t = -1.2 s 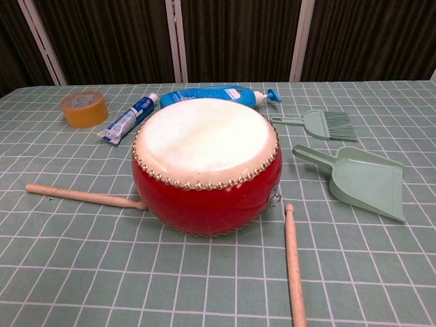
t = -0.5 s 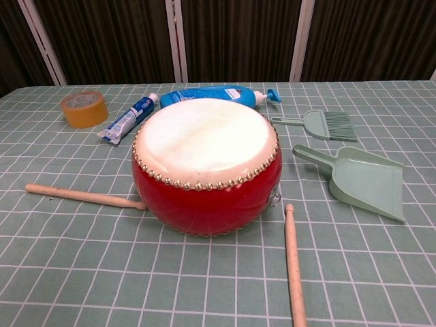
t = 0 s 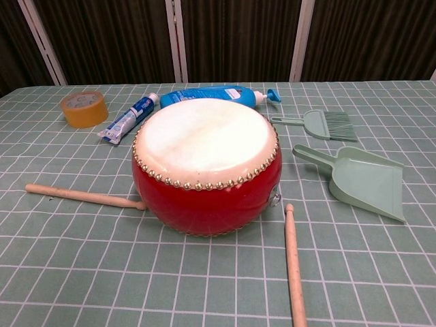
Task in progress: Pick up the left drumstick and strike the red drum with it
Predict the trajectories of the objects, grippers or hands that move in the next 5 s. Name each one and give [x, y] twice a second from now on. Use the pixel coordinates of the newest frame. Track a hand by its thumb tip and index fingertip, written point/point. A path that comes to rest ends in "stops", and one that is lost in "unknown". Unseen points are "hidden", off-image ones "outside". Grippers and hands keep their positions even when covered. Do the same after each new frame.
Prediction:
wooden drumstick: [86, 197] [86, 197] [87, 197] [90, 197] [90, 198] [81, 182] [66, 126] [109, 57] [161, 67] [163, 95] [185, 58]
five-fingered robot hand: outside [14, 181]/[25, 166] [46, 192]/[54, 181] [55, 193]/[62, 184] [58, 196]/[64, 187] [44, 180]/[48, 170] [23, 127]/[28, 114] [63, 70]/[65, 53] [120, 82]/[122, 66] [126, 105]/[130, 90] [144, 45]/[146, 29]

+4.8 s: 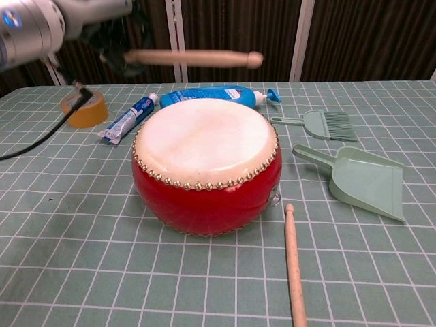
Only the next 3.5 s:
wooden drumstick: [185, 58] hidden [127, 131] [115, 73] [39, 97] [8, 162] [39, 203] [45, 214]
five-fingered robot hand: [143, 69]/[145, 49] [144, 10]/[147, 0] [93, 141]/[97, 127] [83, 87]/[87, 68] [25, 99]/[29, 79] outside [0, 187]/[14, 169] [2, 141]/[12, 133]

